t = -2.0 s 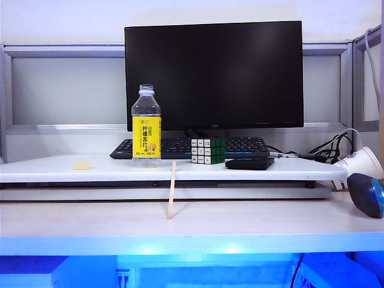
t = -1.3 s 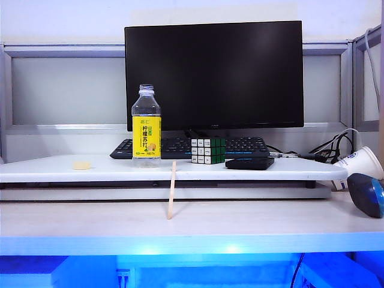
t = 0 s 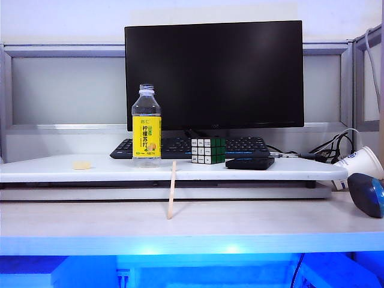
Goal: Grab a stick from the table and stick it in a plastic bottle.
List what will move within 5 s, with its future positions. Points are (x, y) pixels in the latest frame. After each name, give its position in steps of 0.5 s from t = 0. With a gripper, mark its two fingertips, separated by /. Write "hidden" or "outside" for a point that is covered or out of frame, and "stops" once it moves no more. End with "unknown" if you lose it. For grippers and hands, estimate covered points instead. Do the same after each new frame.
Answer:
thin wooden stick: (172, 190) (172, 190) (172, 190) (172, 190) (172, 190) (172, 190) (168, 190) (170, 107) (174, 53) (171, 27) (147, 40)
robot's right gripper: outside outside (207, 36)/(235, 71) (176, 102)/(207, 137) (153, 153)/(183, 185) (145, 169)/(176, 198) (169, 182)/(170, 183) (166, 105)/(167, 107) (174, 37)/(175, 37) (171, 8)/(173, 9) (145, 27)/(146, 27)

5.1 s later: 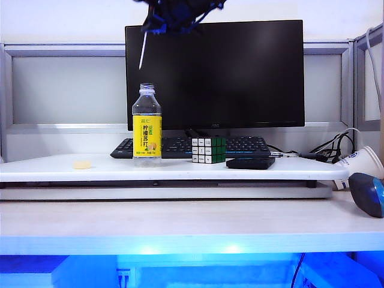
thin wooden stick: (145, 41) (147, 56) (149, 91) (149, 136) stops
robot's right gripper: (144, 29)/(145, 30) (145, 45)/(147, 45) (145, 53)/(147, 54) (143, 51)/(149, 53) (160, 12)/(161, 13) outside outside outside outside outside outside

